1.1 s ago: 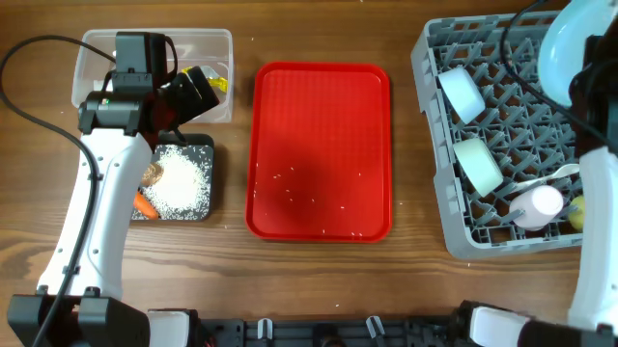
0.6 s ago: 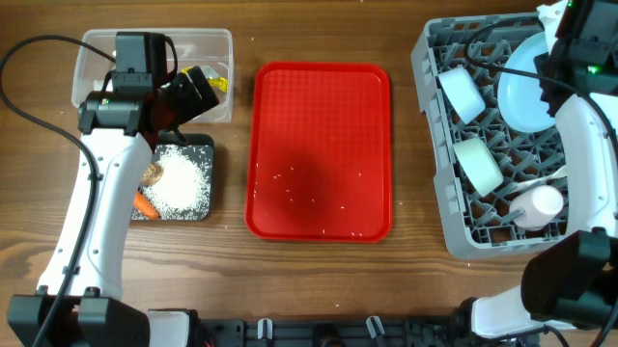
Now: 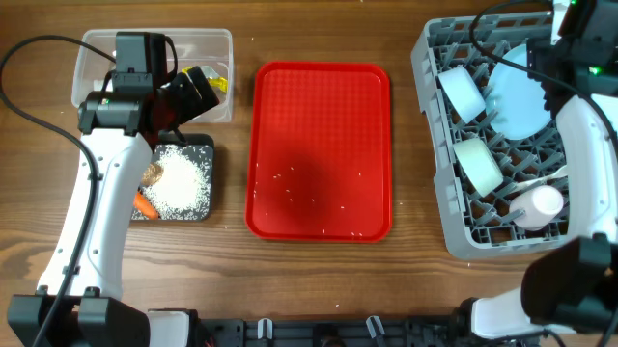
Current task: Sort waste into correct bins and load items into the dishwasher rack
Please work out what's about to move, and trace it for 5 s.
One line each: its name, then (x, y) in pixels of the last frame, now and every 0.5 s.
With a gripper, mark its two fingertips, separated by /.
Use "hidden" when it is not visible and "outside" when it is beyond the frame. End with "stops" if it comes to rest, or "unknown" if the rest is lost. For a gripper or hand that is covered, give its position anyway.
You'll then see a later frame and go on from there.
robot's right gripper: (551, 48)/(607, 43) (486, 53)/(546, 49) (432, 57)/(486, 45) (432, 64)/(486, 54) (441, 95)/(499, 85) (447, 98)/(506, 89) (448, 85)/(507, 76) (449, 84)/(508, 76) (444, 130)/(504, 119) (434, 178)/(486, 172) (432, 180)/(486, 173)

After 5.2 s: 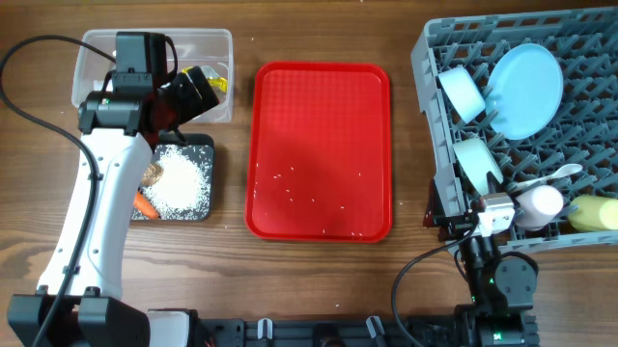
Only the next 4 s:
robot's left gripper: (160, 115)/(206, 91) (148, 83)/(195, 59) (146, 154)/(194, 143) (140, 178)/(186, 168) (152, 189)/(198, 180) stops

